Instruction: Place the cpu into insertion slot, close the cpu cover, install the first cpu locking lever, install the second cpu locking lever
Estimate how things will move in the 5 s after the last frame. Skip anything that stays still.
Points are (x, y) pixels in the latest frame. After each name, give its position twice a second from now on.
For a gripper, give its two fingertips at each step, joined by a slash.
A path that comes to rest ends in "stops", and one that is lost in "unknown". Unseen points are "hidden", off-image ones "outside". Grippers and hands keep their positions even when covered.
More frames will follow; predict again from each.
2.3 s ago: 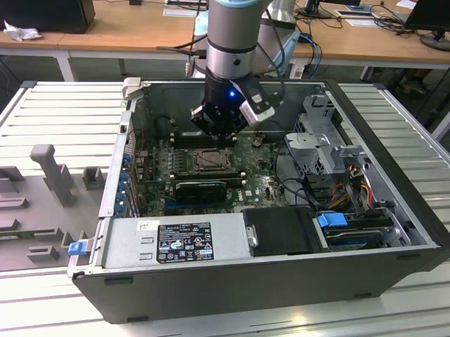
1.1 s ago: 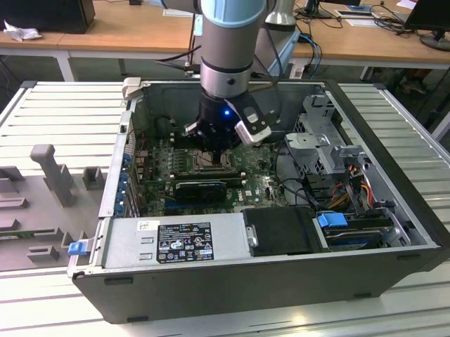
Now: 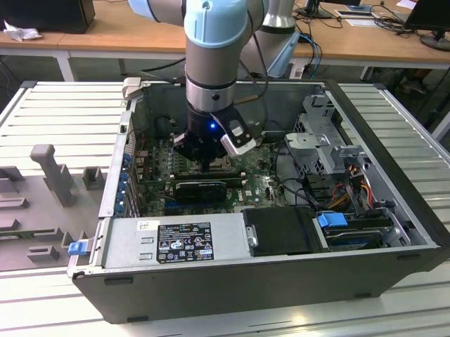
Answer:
gripper: (204, 171)/(203, 171) (200, 171)/(200, 171) (197, 171)/(197, 171) (195, 171)/(194, 171) (194, 170)/(194, 170) (193, 170)/(193, 170) (192, 170)/(192, 170) (192, 163)/(192, 163) (192, 154)/(192, 154) (206, 153)/(205, 153) (209, 157)/(209, 157)

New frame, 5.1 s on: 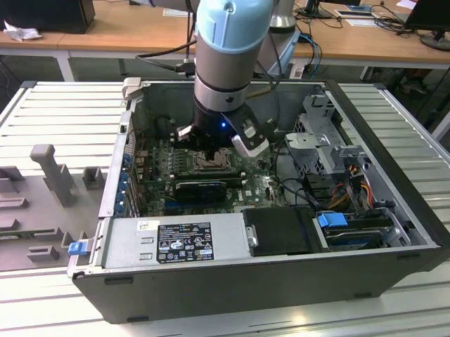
gripper: (210, 158)/(209, 158) (205, 162)/(205, 162) (200, 166)/(200, 166) (199, 169)/(199, 169) (197, 170)/(197, 170) (195, 169)/(194, 169) (194, 170)/(194, 170) (194, 170)/(193, 170) (193, 170)/(193, 170) (192, 169)/(192, 169) (192, 165)/(192, 165)

